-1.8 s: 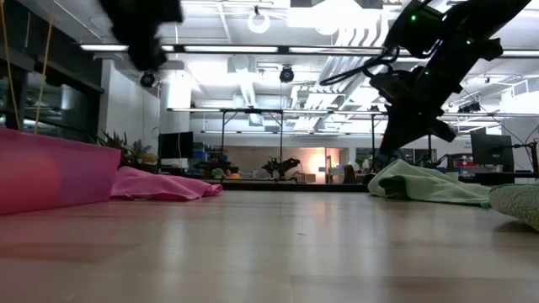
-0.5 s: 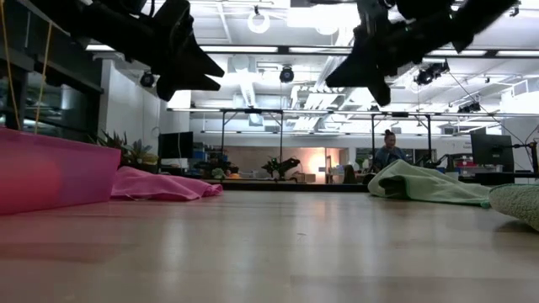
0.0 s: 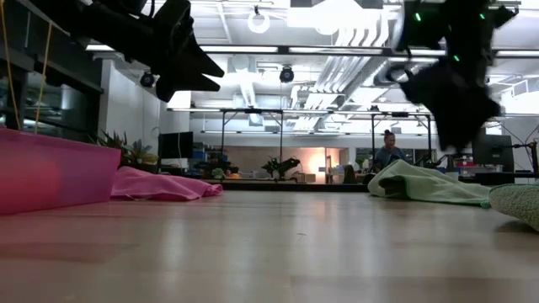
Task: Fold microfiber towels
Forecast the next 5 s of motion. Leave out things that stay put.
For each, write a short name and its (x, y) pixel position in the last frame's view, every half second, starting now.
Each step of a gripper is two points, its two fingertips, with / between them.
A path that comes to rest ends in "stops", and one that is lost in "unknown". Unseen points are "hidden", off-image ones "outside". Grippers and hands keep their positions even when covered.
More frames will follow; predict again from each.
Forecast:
green microfiber towel: (424, 183) (424, 183) (424, 183) (405, 179) (388, 177) (376, 182) (375, 183) (375, 187) (374, 187) (372, 187) (371, 173)
robot's left gripper: (220, 88)/(224, 76) (219, 88)/(223, 77) (219, 89)/(223, 77) (220, 88)/(223, 76) (226, 106)/(230, 94) (260, 123)/(263, 110) (271, 115)/(274, 103) (282, 132)/(286, 124) (285, 197)/(290, 199) (281, 210)/(282, 210) (271, 140)/(272, 140)
robot's right gripper: (445, 153)/(457, 157) (464, 200)/(490, 206) (479, 208)/(486, 209) (396, 154)/(396, 155) (344, 139)/(344, 139) (308, 147)/(308, 147) (302, 122)/(307, 140) (304, 85)/(308, 107) (315, 69)/(319, 89) (320, 79)/(324, 99) (336, 91)/(339, 111)

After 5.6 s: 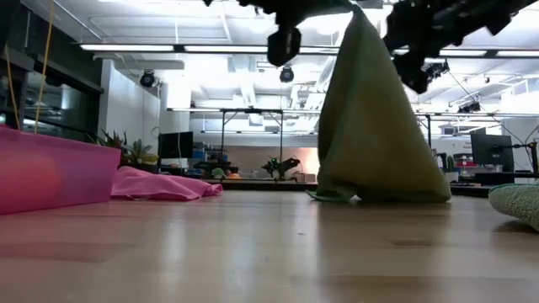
green microfiber towel: (374, 130) (366, 162) (344, 183) (344, 184) (344, 184) (344, 184) (346, 164) (348, 143) (310, 134) (247, 132) (183, 130)
robot's left gripper: (347, 9)/(347, 9) (313, 85)/(313, 85) (258, 153)/(258, 153) (256, 169)/(256, 169) (255, 169)/(255, 169) (254, 170)/(254, 170) (246, 171)/(246, 171) (245, 135)/(245, 135) (243, 47)/(243, 47) (225, 35)/(225, 35) (224, 34)/(224, 34)
robot's right gripper: (370, 58)/(371, 76) (381, 60)/(384, 76) (375, 80)/(379, 97) (367, 153)/(370, 162) (347, 177)/(355, 178) (339, 204)/(351, 200) (372, 159)/(372, 159) (433, 116)/(433, 116) (404, 68)/(404, 68) (384, 63)/(384, 63) (382, 48)/(382, 48)

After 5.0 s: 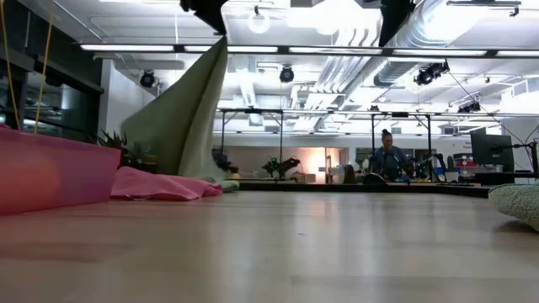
green microfiber towel: (183, 130) (262, 128) (342, 126) (330, 137) (327, 140) (326, 141) (321, 136) (302, 125) (303, 120) (305, 118) (303, 114)
robot's left gripper: (224, 34)/(224, 34) (274, 5)/(274, 5) outside (295, 33)/(295, 33) (291, 36)/(291, 36) (291, 37)/(291, 37) (287, 37)/(287, 37) (258, 26)/(258, 26) (238, 41)/(238, 41) (238, 35)/(238, 35) (230, 37)/(230, 37)
robot's right gripper: (382, 48)/(382, 48) (381, 53)/(381, 53) (400, 70)/(400, 70) (411, 116)/(410, 119) (403, 167)/(397, 168) (390, 192)/(386, 189) (385, 190)/(385, 190) (362, 98)/(362, 98) (384, 62)/(384, 62) (385, 59)/(385, 59) (387, 58)/(387, 58)

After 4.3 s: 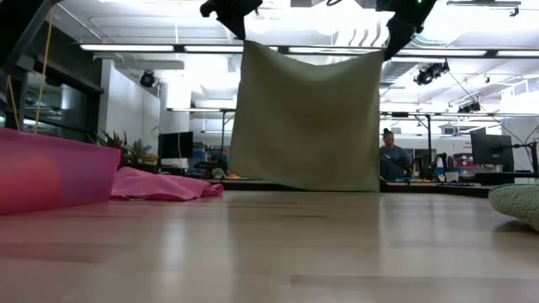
green microfiber towel: (306, 120) (304, 116) (309, 120) (310, 122) (314, 133) (323, 147) (334, 152) (323, 157) (325, 169) (323, 172) (320, 175)
robot's left gripper: (242, 39)/(242, 39) (231, 35)/(231, 35) (235, 52)/(235, 52) (228, 55)/(228, 55) (219, 69)/(219, 69) (209, 101)/(209, 101) (201, 108)/(201, 108) (211, 115)/(211, 115) (220, 138)/(220, 138) (219, 147)/(219, 147) (226, 143)/(226, 143)
robot's right gripper: (386, 60)/(386, 60) (388, 59)/(388, 59) (385, 55)/(385, 55) (392, 62)/(392, 62) (399, 72)/(399, 72) (440, 115)/(440, 115) (474, 115)/(474, 115) (429, 125)/(429, 125) (412, 144)/(412, 144) (404, 164)/(404, 164) (410, 167)/(410, 167)

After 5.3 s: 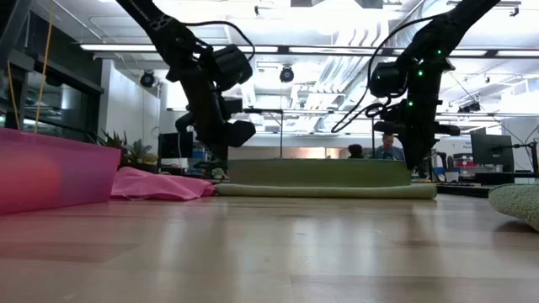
green microfiber towel: (323, 179) (329, 166) (329, 163) (326, 168) (324, 172) (322, 176) (321, 177) (323, 178) (323, 178) (322, 180) (321, 189)
robot's left gripper: (224, 158)/(224, 158) (219, 135)/(219, 135) (202, 129)/(202, 129) (202, 139)/(202, 139) (215, 143)/(215, 143) (221, 156)/(221, 156) (219, 158)/(219, 158) (225, 155)/(225, 155) (222, 157)/(222, 157) (220, 156)/(220, 156) (220, 153)/(226, 156)
robot's right gripper: (414, 169)/(414, 169) (442, 142)/(442, 142) (454, 138)/(454, 138) (433, 142)/(433, 142) (421, 154)/(421, 154) (421, 165)/(421, 165) (414, 164)/(414, 164) (416, 163)/(416, 163) (414, 163)/(414, 163) (410, 162)/(410, 162) (409, 162)/(425, 160)

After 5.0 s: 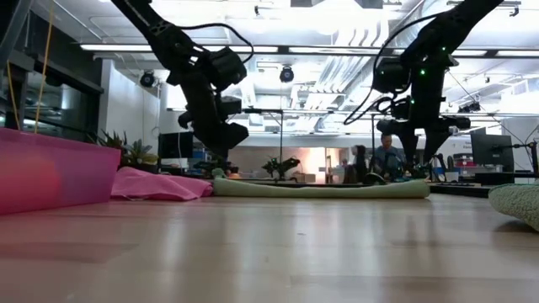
green microfiber towel: (321, 189) (321, 189) (321, 189) (321, 189) (321, 189) (331, 183) (343, 179) stops
robot's left gripper: (220, 153)/(226, 156) (239, 110)/(248, 107) (259, 82)/(268, 70) (266, 74)/(275, 61) (267, 68)/(276, 53) (261, 63)/(270, 50) (259, 66)/(268, 53) (246, 98)/(258, 91) (257, 149)/(269, 144) (256, 168)/(268, 161) (260, 168)/(272, 161)
robot's right gripper: (409, 162)/(425, 160) (379, 164)/(394, 166) (369, 180)/(383, 183) (372, 183)/(378, 184) (373, 184)/(374, 184) (385, 149)/(385, 149) (409, 140)/(409, 140) (403, 150)/(403, 150) stops

